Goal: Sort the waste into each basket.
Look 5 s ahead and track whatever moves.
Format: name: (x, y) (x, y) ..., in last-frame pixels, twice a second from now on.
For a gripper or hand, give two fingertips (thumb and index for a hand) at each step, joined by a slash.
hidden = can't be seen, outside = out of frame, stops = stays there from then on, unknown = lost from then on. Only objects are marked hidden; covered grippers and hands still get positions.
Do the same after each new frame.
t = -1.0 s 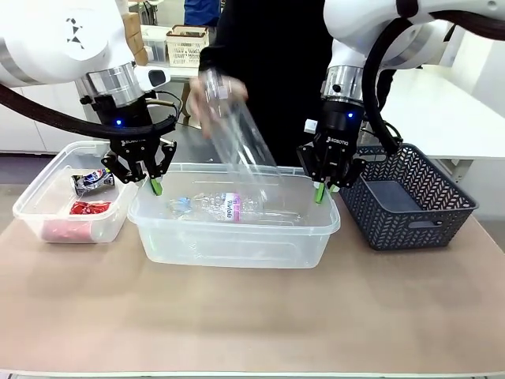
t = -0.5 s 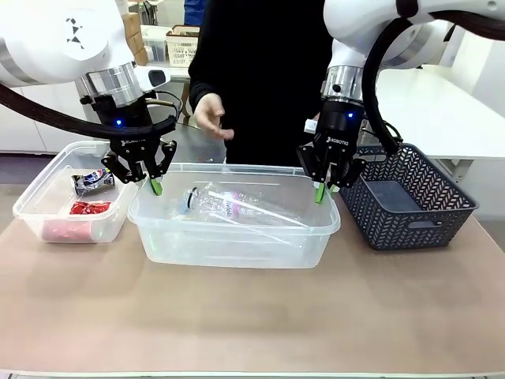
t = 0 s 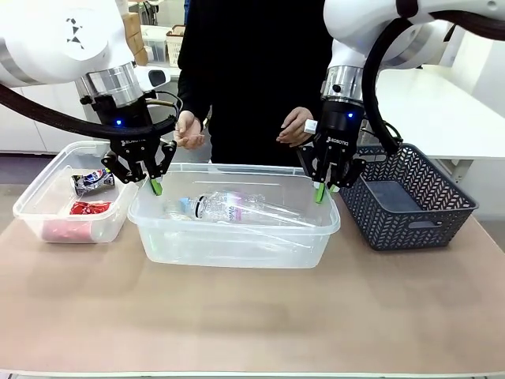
large clear plastic bin: (234, 215) (234, 215) (226, 185) (228, 176) (230, 177) (232, 179) (237, 177) (240, 176) (241, 176) (245, 177) (247, 180)
bottle with pink label and blue cap: (224, 207) (224, 207) (220, 177) (223, 168) (225, 169) (227, 171) (230, 170) (232, 169) (234, 169) (236, 170) (238, 173)
clear bottle with black neck ring: (253, 219) (253, 219) (245, 191) (246, 181) (247, 182) (249, 184) (253, 184) (256, 182) (257, 182) (259, 184) (261, 186)
hand on the left: (181, 131)/(203, 138) (187, 128)/(219, 151) (180, 124)/(208, 151) (182, 129)/(204, 153) (185, 132)/(206, 156) (186, 134)/(209, 161) (190, 132)/(213, 162) (192, 132)/(215, 162) (194, 133)/(217, 162) (197, 134)/(220, 163) (199, 137)/(222, 165)
hand on the right: (282, 126)/(279, 136) (300, 135)/(286, 161) (296, 138)/(274, 166) (292, 140)/(271, 169) (294, 141)/(274, 171) (292, 140)/(274, 173) (295, 138)/(277, 172) (299, 138)/(279, 171) (301, 139)/(280, 171) (303, 140)/(282, 171) (304, 142)/(283, 174)
robot's left gripper: (159, 193)/(156, 194) (159, 194)/(156, 194) (159, 154)/(157, 155) (171, 158)/(169, 158) (171, 159)/(168, 159) (177, 157)/(162, 158) (184, 141)/(159, 144) (191, 146)/(155, 147) (191, 149)/(157, 149) (192, 147)/(158, 148) (164, 92)/(149, 115)
robot's right gripper: (321, 204)/(318, 203) (321, 204)/(318, 203) (301, 168)/(298, 167) (303, 170)/(300, 169) (304, 170)/(302, 169) (319, 168)/(290, 163) (333, 149)/(298, 136) (329, 149)/(299, 131) (326, 151)/(296, 132) (326, 151)/(297, 132) (420, 138)/(420, 93)

